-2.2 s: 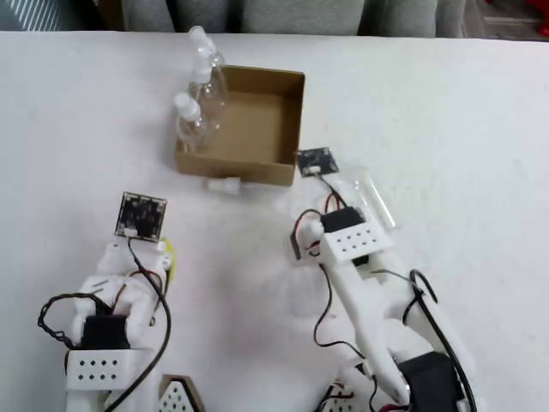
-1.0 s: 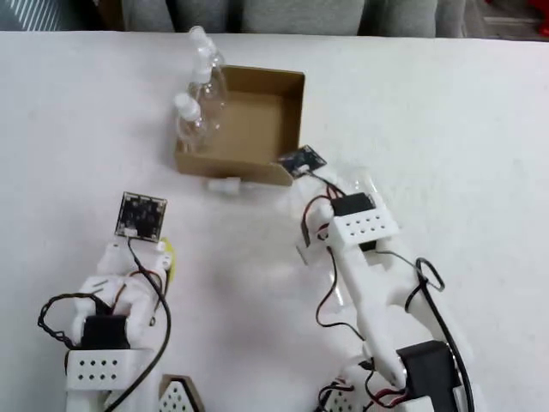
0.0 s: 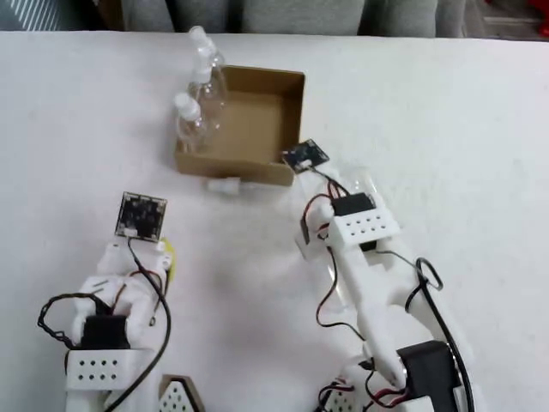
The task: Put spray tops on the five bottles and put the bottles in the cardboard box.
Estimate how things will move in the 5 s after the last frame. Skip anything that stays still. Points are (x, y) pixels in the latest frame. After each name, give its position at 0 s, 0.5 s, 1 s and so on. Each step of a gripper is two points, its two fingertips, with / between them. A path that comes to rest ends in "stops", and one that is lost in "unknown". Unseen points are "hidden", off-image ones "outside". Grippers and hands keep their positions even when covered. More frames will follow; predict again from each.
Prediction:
right gripper: (305, 259)/(339, 245) (305, 259)/(339, 245) (304, 257)/(338, 244) (304, 257)/(338, 244) (304, 259)/(337, 245) (304, 261)/(337, 246) (305, 263)/(336, 247) (306, 266)/(336, 249) (307, 268)/(336, 251) (307, 270)/(336, 253) (317, 261)/(347, 249)

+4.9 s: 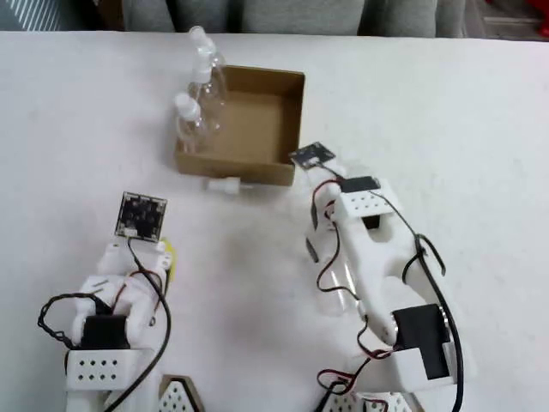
clear plastic bottle: (334, 276) (336, 275) (337, 274) (359, 268) stops
white spray top: (230, 185) (230, 185) (230, 185) (230, 185) (230, 185) (224, 186) (219, 186) hidden (162, 167) (160, 173) (160, 173)
left gripper: (156, 242)/(166, 239) (196, 218)/(207, 216) (292, 194)/(304, 191) (329, 172)/(341, 166) (324, 187)/(335, 184) (290, 199)/(301, 197) (250, 208)/(261, 208) (187, 210)/(204, 211) (141, 215)/(176, 224) (112, 239)/(154, 251) (101, 208)/(142, 217)
right gripper: (317, 262)/(347, 250) (317, 257)/(348, 246) (318, 255)/(349, 244) (346, 249)/(377, 242) stops

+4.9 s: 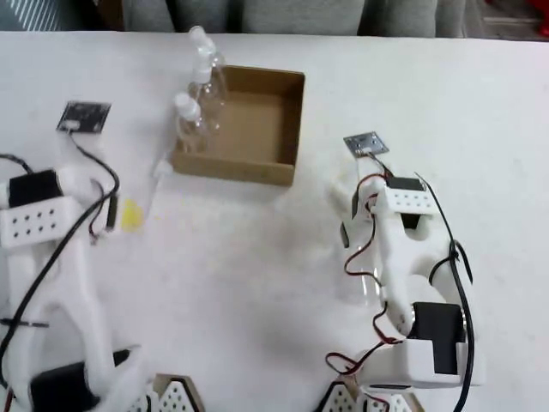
clear plastic bottle: (359, 268) (359, 268) (359, 268) (359, 268) (359, 268) (359, 268) (354, 268) (326, 266) (295, 245) (297, 228) (298, 221)
white spray top: (160, 173) (160, 173) (157, 174) (160, 169) (159, 167) hidden hidden (182, 131) (198, 94) (239, 89) (261, 94)
left gripper: (94, 219)/(137, 227) (129, 165)/(163, 175) (144, 161)/(172, 169) (156, 165)/(171, 170) (157, 167)/(168, 171) (160, 182)/(170, 188) (167, 191)/(178, 197) (185, 151)/(198, 150) (193, 86)/(210, 79) (230, 80)/(255, 81) (251, 86)/(280, 89)
right gripper: (347, 247)/(377, 240) (347, 247)/(377, 240) (347, 247)/(377, 240) (347, 247)/(377, 240) (347, 247)/(377, 240) (347, 247)/(377, 240) (342, 249)/(373, 242) (313, 251)/(346, 240) (270, 231)/(306, 212) (272, 221)/(309, 199) (273, 218)/(309, 194)

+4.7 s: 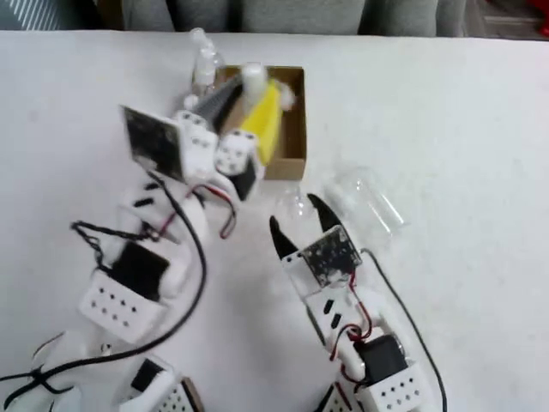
clear plastic bottle: (298, 221) (298, 221) (298, 221) (298, 221) (298, 221) (301, 220) (302, 220) (312, 219) (308, 188) (305, 157) (301, 126)
white spray top: (255, 87) (265, 99) (276, 111) (284, 130) (292, 152) (295, 173) (296, 174) (308, 176) (306, 143) (303, 111) (301, 78)
left gripper: (244, 77)/(274, 82) (255, 92)/(285, 94) (266, 106)/(295, 107) (275, 125)/(302, 127) (282, 146)/(308, 150) (285, 162)/(346, 190) (256, 175)/(323, 218) (176, 148)/(215, 144) (168, 179)/(197, 175) (160, 209)/(179, 207) (153, 240)/(161, 238)
right gripper: (273, 217)/(310, 194) (273, 218)/(309, 194) (273, 219)/(309, 194) (273, 220)/(309, 194) (273, 220)/(309, 194) (278, 214)/(314, 192) (278, 214)/(315, 192) (289, 214)/(327, 194) (284, 180)/(324, 160) (279, 146)/(322, 126) (274, 112)/(319, 92)

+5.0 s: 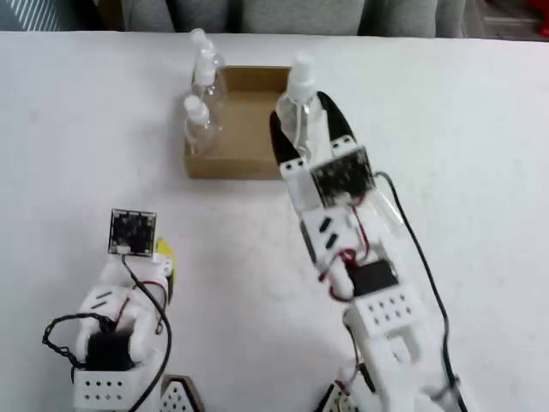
clear plastic bottle: (301, 126) (293, 105) (286, 84) (284, 72) (286, 74) (287, 79) (287, 86) stops
white spray top: (301, 78) (305, 61) (303, 44) (296, 32) (295, 35) (291, 40) (290, 47) (290, 47) (294, 47) stops
right gripper: (274, 112)/(319, 92) (274, 92)/(316, 78) (271, 71)/(310, 61) (267, 58)/(304, 48) (269, 60)/(304, 50) (269, 65)/(303, 54) (269, 71)/(303, 62) (269, 71)/(303, 62) (270, 71)/(307, 61) stops

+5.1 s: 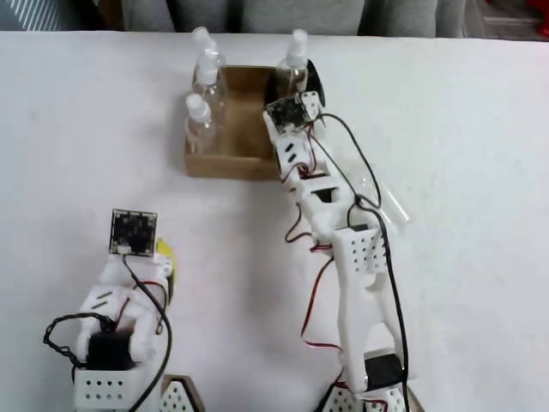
white spray top: (297, 49) (298, 51) (293, 47) (288, 44) (285, 42) (285, 43) (293, 48) (289, 48) (289, 54) stops
right gripper: (273, 71)/(309, 59) (273, 83)/(324, 67) (273, 85)/(325, 68) (273, 87)/(325, 68) (274, 88)/(325, 69) (274, 90)/(324, 71) (274, 91)/(324, 72) (274, 92)/(325, 73) (276, 93)/(328, 74) (290, 105)/(347, 86) (332, 139)/(386, 122)

